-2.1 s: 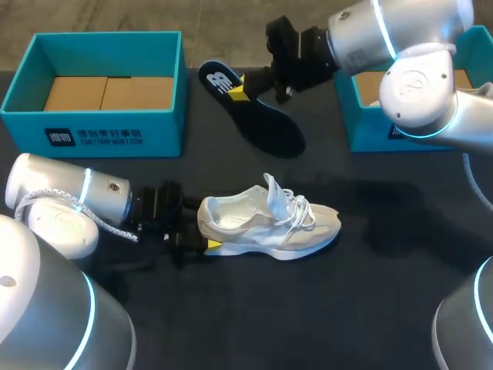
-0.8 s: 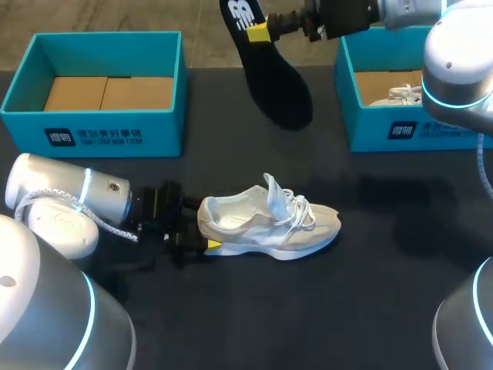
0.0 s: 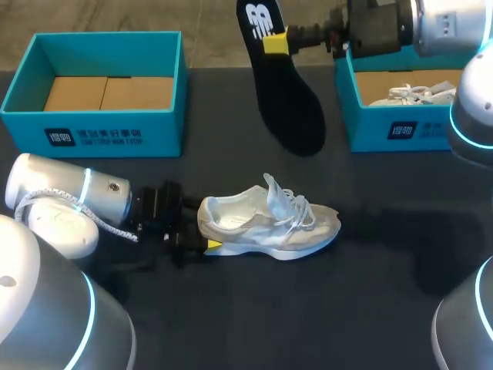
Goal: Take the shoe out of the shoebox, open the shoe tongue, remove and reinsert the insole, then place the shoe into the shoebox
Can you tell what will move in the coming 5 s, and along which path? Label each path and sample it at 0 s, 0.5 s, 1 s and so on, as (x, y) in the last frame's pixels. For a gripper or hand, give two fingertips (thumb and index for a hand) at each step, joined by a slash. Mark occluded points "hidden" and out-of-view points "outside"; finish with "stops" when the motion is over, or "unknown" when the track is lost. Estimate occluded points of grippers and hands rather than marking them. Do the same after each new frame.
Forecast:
black and blue insole: (283, 78) (288, 85) (302, 74) (307, 78) (305, 93) (301, 105) (302, 110) (303, 110) (303, 123) (304, 129) (305, 131)
robot's right gripper: (264, 45)/(264, 45) (268, 55)/(268, 54) (288, 28)/(288, 28) (287, 31)/(288, 31) (291, 47)/(292, 47) (287, 65)/(288, 65) (285, 69)/(286, 69) (288, 69)/(289, 70) (288, 82)/(288, 82) (290, 90)/(290, 90) (291, 90)/(291, 90)

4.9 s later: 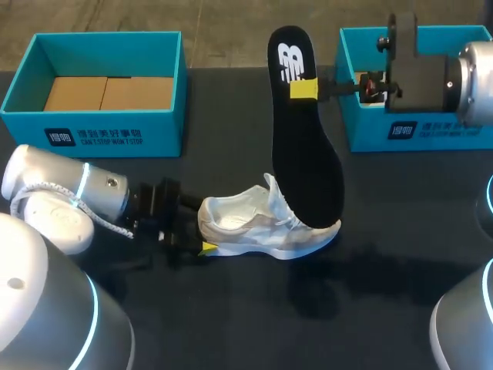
robot's left gripper: (216, 215)/(216, 247) (205, 213)/(204, 243) (194, 208)/(191, 235) (186, 194)/(183, 223) (190, 185)/(187, 217) (194, 177)/(192, 211) (197, 177)/(194, 211) (196, 178)/(194, 212) (196, 178)/(193, 212) (195, 178)/(193, 212) (206, 172)/(203, 207)

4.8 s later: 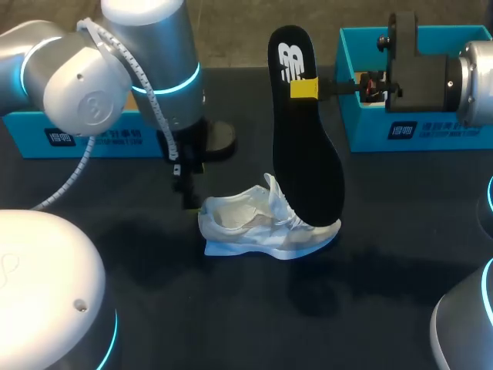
white and beige sneaker: (268, 224) (268, 224) (268, 224) (268, 224) (268, 224) (268, 224) (268, 224) (268, 224) (265, 225) (250, 225) (230, 224)
robot's left gripper: (197, 175)/(195, 209) (220, 175)/(217, 210) (232, 172)/(228, 205) (253, 172)/(249, 203) (263, 185)/(260, 210) (264, 193)/(261, 213) (255, 185)/(252, 214) (250, 197)/(248, 211) (247, 205)/(246, 207) (233, 203)/(232, 205) (228, 197)/(226, 198)

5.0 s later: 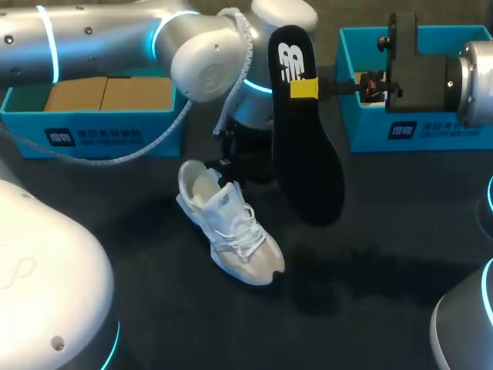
white and beige sneaker: (230, 224) (232, 223) (240, 211) (248, 200) (258, 196) (265, 202) stops
robot's left gripper: (228, 197)/(226, 198) (230, 196)/(228, 196) (233, 189)/(231, 189) (247, 171)/(245, 170) (267, 171)/(265, 171) (277, 184)/(275, 183) (287, 187)/(275, 183) (307, 163)/(270, 154) (299, 138)/(258, 132) (279, 127)/(235, 126) (278, 128)/(234, 127)

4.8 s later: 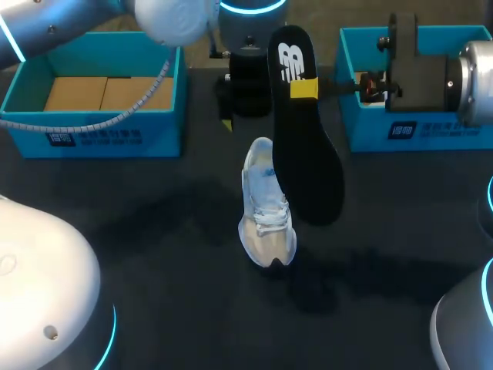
black and blue insole: (305, 131) (317, 113) (329, 96) (318, 82) (300, 82) (283, 78) (271, 82) (267, 82) (259, 81) (245, 80) (241, 81)
robot's left gripper: (277, 128)/(234, 127) (275, 114)/(231, 120) (262, 82)/(221, 99) (254, 59)/(221, 86) (243, 47)/(225, 81) (248, 50)/(241, 86) (259, 60)/(257, 87) (266, 77)/(266, 79) (258, 71)/(258, 74) (243, 74)/(243, 76) (238, 75)/(238, 77)
robot's right gripper: (291, 90)/(291, 90) (300, 80)/(301, 80) (318, 50)/(318, 51) (317, 35)/(317, 36) (300, 39)/(300, 41) (286, 39)/(286, 41) (270, 46)/(270, 48) (269, 46)/(269, 48) (272, 45)/(276, 72) (304, 56)/(304, 91) (324, 57)/(323, 91)

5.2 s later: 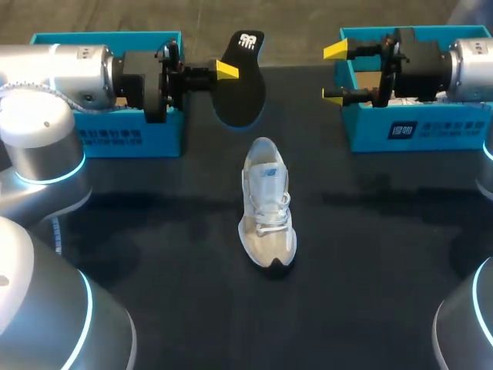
black and blue insole: (240, 82) (233, 77) (234, 72) (234, 66) (236, 66) (241, 76) (245, 87) (252, 97) (258, 100) (262, 101) (266, 101)
human hand: outside outside (452, 12)/(459, 18) outside outside outside (89, 14)/(93, 23) (16, 52)/(16, 64) (1, 72)/(1, 86) outside outside
robot's left gripper: (238, 75)/(238, 77) (233, 71)/(233, 74) (230, 68)/(230, 71) (231, 63)/(231, 66) (234, 66)/(234, 68) (237, 69)/(237, 69) (239, 75)/(239, 73) (246, 82)/(245, 80) (254, 82)/(254, 79) (259, 81)/(259, 79) (265, 80)/(265, 78)
robot's right gripper: (323, 57)/(323, 91) (323, 57)/(322, 91) (324, 56)/(323, 91) (324, 57)/(323, 91) (324, 57)/(323, 92) (323, 57)/(323, 92) (323, 57)/(323, 92) (312, 36)/(324, 71) (298, 9)/(326, 44) (282, 1)/(326, 27) (260, 11)/(312, 25)

